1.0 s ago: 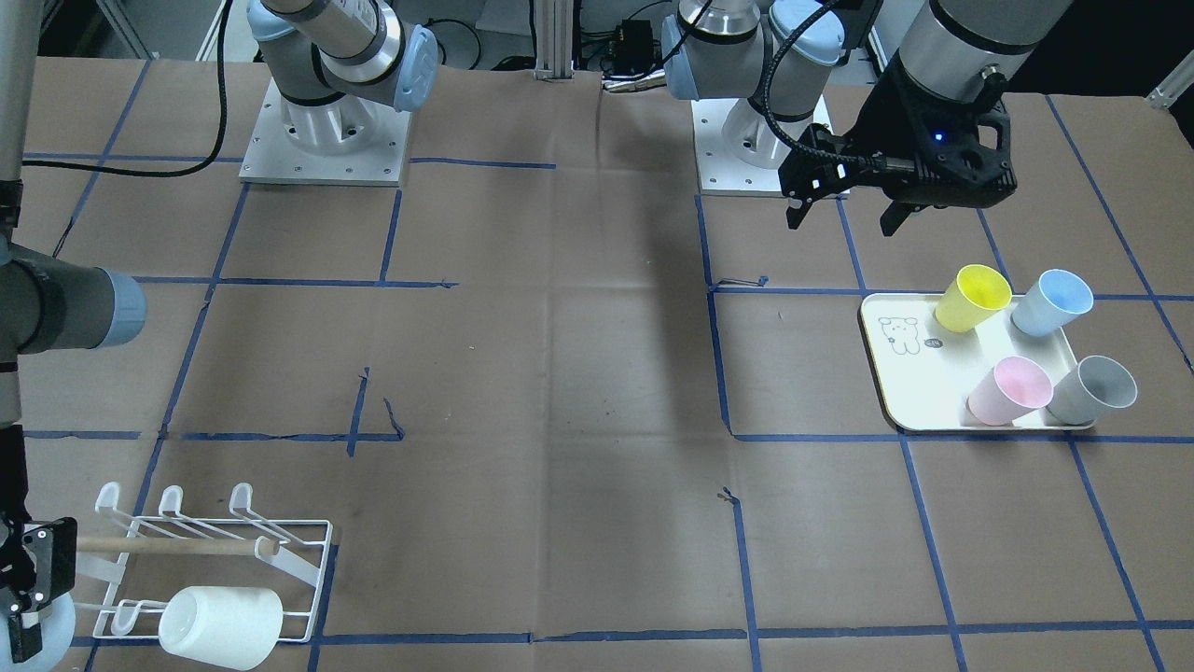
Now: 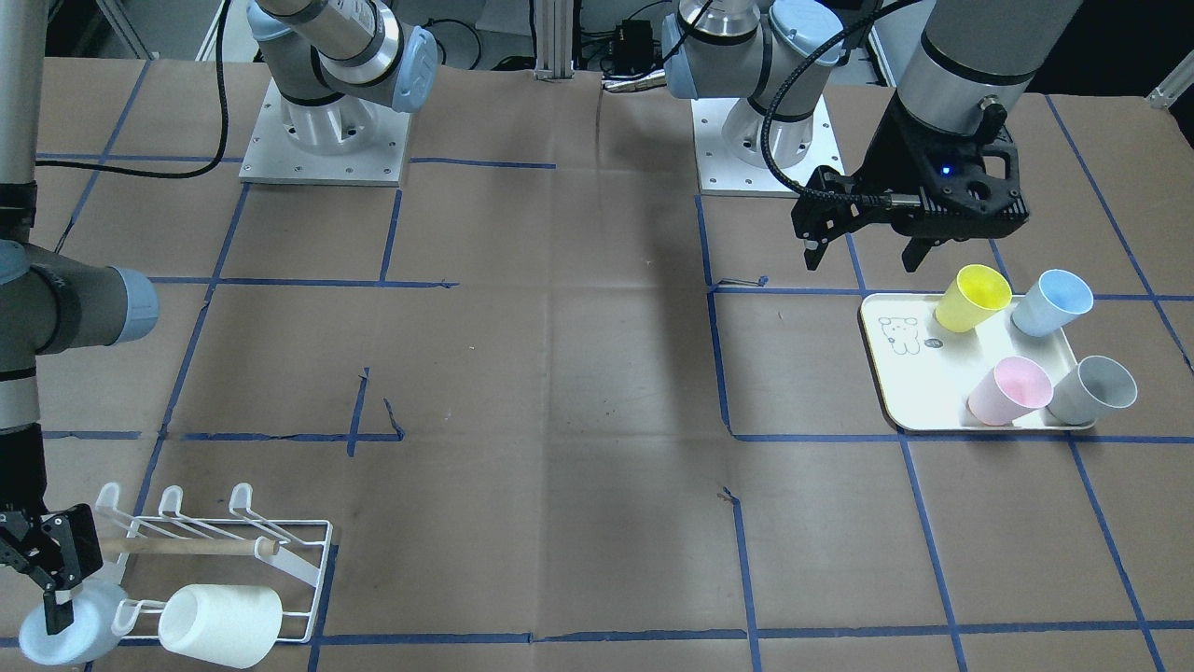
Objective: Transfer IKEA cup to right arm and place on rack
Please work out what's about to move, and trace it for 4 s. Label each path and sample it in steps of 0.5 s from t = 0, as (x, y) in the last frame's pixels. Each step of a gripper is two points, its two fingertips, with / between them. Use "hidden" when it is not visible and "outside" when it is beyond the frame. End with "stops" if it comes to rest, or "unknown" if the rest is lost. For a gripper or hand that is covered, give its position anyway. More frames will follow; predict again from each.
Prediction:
robot's left gripper: (902, 266)/(813, 265) (892, 272)/(802, 269) (877, 273)/(788, 270) stops
robot's right gripper: (52, 630)/outside (17, 627)/outside (44, 565)/outside (188, 441)/(84, 445) (295, 300)/(195, 296) (330, 239)/(224, 235) stops

